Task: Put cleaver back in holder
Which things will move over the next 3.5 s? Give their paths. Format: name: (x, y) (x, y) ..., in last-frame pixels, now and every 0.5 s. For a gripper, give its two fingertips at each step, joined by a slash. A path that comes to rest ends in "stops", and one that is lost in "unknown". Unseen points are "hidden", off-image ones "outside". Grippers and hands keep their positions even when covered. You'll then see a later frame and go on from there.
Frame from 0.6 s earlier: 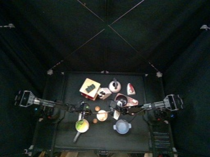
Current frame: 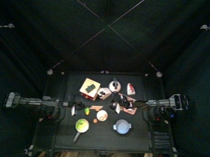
toy cleaver: (94, 108) (94, 102) (94, 96) (94, 92) (95, 92) (97, 91) (98, 91) (99, 91)
left gripper: (88, 108)/(88, 106) (88, 103)/(88, 101) (89, 98)/(89, 96) (90, 94)/(90, 92) (92, 93)/(91, 91) (93, 92)/(93, 91) (95, 92)/(94, 91) (96, 92)/(95, 90)
right gripper: (110, 107)/(111, 101) (109, 102)/(111, 96) (109, 98)/(111, 92) (108, 94)/(110, 89) stops

